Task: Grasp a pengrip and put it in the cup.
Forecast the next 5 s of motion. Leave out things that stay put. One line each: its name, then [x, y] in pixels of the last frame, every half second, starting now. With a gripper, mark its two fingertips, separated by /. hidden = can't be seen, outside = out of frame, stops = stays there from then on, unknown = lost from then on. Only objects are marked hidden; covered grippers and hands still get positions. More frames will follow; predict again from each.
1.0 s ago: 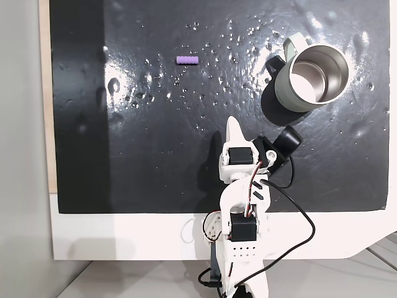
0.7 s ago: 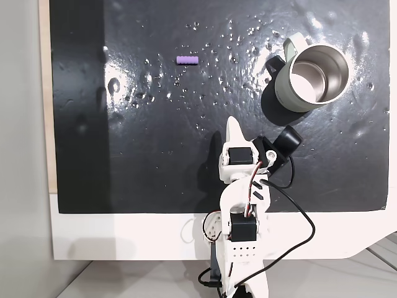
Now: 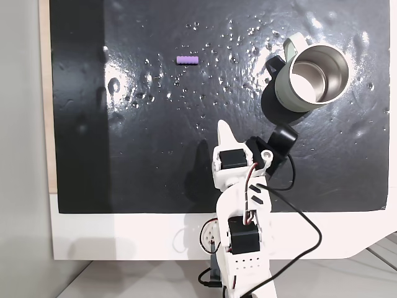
purple pengrip: [187, 60] [187, 60] hidden hidden hidden hidden hidden hidden [248, 50] [321, 76] [328, 77]
gripper: [232, 115]/[232, 115] [220, 79]/[218, 80] [186, 56]/[166, 60] [188, 48]/[171, 50] [194, 51]/[179, 52] [196, 58]/[184, 58] [195, 55]/[195, 56] [191, 22]/[190, 22] [269, 40]/[268, 40] [342, 69]/[341, 68] [351, 67]/[338, 61]

